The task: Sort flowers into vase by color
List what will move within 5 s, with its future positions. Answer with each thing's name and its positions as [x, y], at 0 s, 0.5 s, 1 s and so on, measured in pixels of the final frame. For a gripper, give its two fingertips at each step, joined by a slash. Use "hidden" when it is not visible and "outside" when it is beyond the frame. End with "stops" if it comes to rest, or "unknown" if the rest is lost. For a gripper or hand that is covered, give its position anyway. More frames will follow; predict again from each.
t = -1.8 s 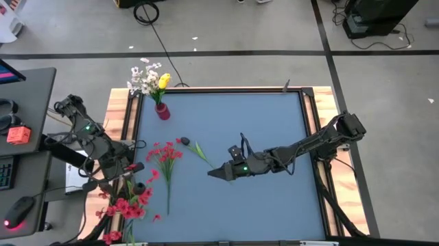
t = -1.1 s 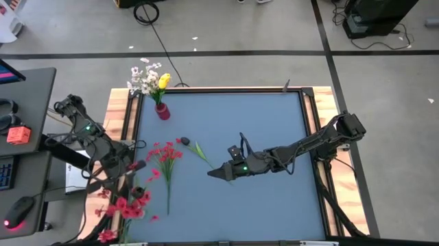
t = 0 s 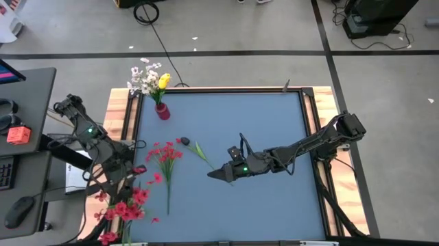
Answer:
red flower bunch: [166, 164] [166, 164] [166, 164] [166, 164] [166, 164] [166, 164] [167, 164] [168, 164] [169, 164] [175, 158] [183, 150]
robot's left gripper: [131, 202]/[121, 207] [131, 195]/[124, 199] [142, 174]/[140, 177] [159, 155]/[159, 157] [169, 145]/[173, 149] [161, 149]/[166, 153] [160, 160]/[168, 162] [162, 171]/[169, 172] [165, 174]/[171, 174] [170, 174]/[170, 174] [179, 170]/[179, 170]
robot's right gripper: [208, 175]/[209, 174] [208, 175]/[209, 174] [214, 170]/[217, 169] [217, 156]/[219, 153] [213, 157]/[214, 152] [201, 155]/[203, 151] [206, 151]/[209, 147] [213, 146]/[215, 142] [215, 147]/[217, 143] [219, 152]/[221, 147] [229, 159]/[231, 155]

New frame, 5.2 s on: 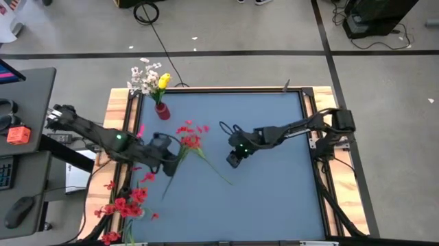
red flower bunch: [187, 147] [173, 148] [146, 160] [128, 159] [127, 149] [122, 143] [106, 157] [90, 171] [83, 183] [88, 192] [94, 201]
black tulip: [128, 199] [127, 199] [124, 201] [121, 205] stops
robot's left gripper: [180, 160]/[180, 160] [173, 147]/[173, 147] [151, 169]/[151, 169] [129, 172]/[129, 172] [126, 164]/[125, 164] [138, 138]/[138, 138] [98, 164]/[98, 165] [95, 185]/[95, 185] [102, 190]/[102, 190] [105, 198]/[104, 199] [111, 207]/[111, 207]
robot's right gripper: [229, 160]/[231, 157] [225, 168]/[229, 166] [232, 186]/[236, 186] [233, 189]/[236, 190] [232, 190]/[235, 190] [231, 189]/[234, 190] [230, 190]/[234, 191] [229, 189]/[233, 190] stops

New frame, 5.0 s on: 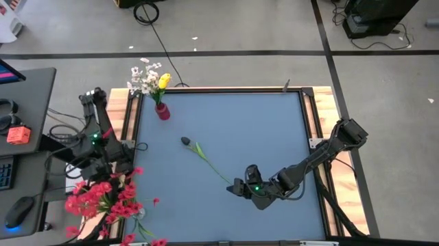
red flower bunch: [94, 201] [96, 203] [102, 203] [108, 203] [108, 203] [107, 205] [107, 213] [105, 216] [104, 215] [105, 214] [103, 211]
robot's left gripper: [111, 207]/[111, 207] [114, 209]/[113, 210] [121, 207]/[118, 209] [125, 205]/[115, 210] [131, 204]/[122, 211] [125, 204]/[117, 210] [128, 210]/[121, 215] [130, 209]/[118, 217] [128, 207]/[117, 216] [125, 207]/[114, 215] [120, 196]/[109, 205]

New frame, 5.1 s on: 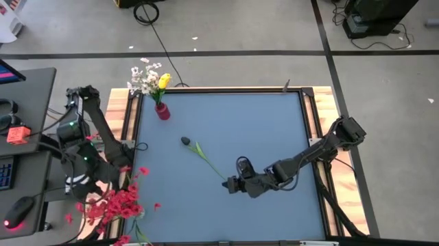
black tulip: [202, 156] [202, 156] [202, 156] [202, 156] [202, 156] [202, 155] [202, 149] [199, 131] [192, 122] stops
robot's left gripper: [119, 192]/[108, 201] [121, 177]/[113, 185] [139, 141]/[137, 149] [158, 148]/[159, 153] [175, 148]/[178, 151] [181, 149]/[186, 151] [186, 146]/[190, 147] [185, 141]/[189, 143] [190, 128]/[196, 134] [194, 120]/[199, 125] [196, 121]/[197, 122]
robot's right gripper: [222, 184]/[226, 184] [219, 183]/[222, 181] [216, 170]/[218, 166] [212, 162]/[214, 155] [208, 166]/[210, 156] [210, 166]/[212, 158] [212, 161]/[212, 161] [210, 139]/[210, 139] [205, 130]/[205, 130] [203, 131]/[203, 131] [202, 136]/[202, 136]

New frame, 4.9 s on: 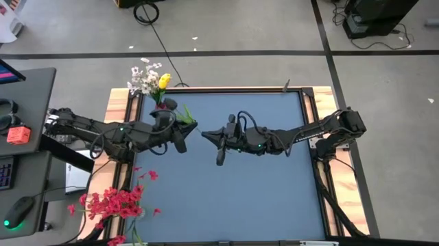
red flower bunch: [104, 204] [104, 204] [104, 204] [104, 204] [104, 204] [104, 204] [104, 206] [104, 210] [104, 215] [104, 220] [102, 222]
black tulip: [189, 120] [192, 126] [193, 131] [191, 134] [181, 139] [160, 154] [139, 165] [131, 170] [129, 174] [127, 178] [127, 180]
robot's left gripper: [196, 120]/[197, 123] [198, 124]/[198, 124] [199, 129]/[199, 130] [199, 134]/[199, 134] [190, 141]/[190, 142] [176, 158]/[176, 158] [147, 176]/[147, 177] [129, 190]/[128, 190] [125, 196]/[124, 197] stops
robot's right gripper: [202, 135]/[202, 134] [202, 138]/[202, 136] [202, 142]/[205, 136] [202, 142]/[205, 135] [202, 144]/[205, 138] [202, 145]/[205, 140] [205, 150]/[208, 146] [209, 153]/[212, 150] stops

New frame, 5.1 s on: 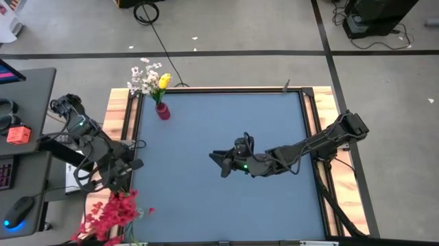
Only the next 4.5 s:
black tulip: [128, 180] [130, 183] [132, 186] [131, 187] [127, 191] [125, 194] [128, 195] stops
robot's left gripper: [127, 199]/[125, 200] [129, 202]/[127, 204] [131, 204]/[128, 205] [132, 203]/[127, 206] [130, 197]/[117, 204] [128, 193]/[116, 201] [125, 178]/[113, 186] [143, 135]/[140, 145] [177, 127]/[177, 128] [191, 131]/[191, 131]
robot's right gripper: [210, 155]/[213, 152] [210, 155]/[213, 152] [209, 156]/[213, 153] [209, 157]/[213, 154] [209, 158]/[212, 155] [209, 158]/[212, 155] [208, 157]/[211, 153] [211, 139]/[214, 135] [225, 122]/[225, 122] [259, 115]/[259, 114]

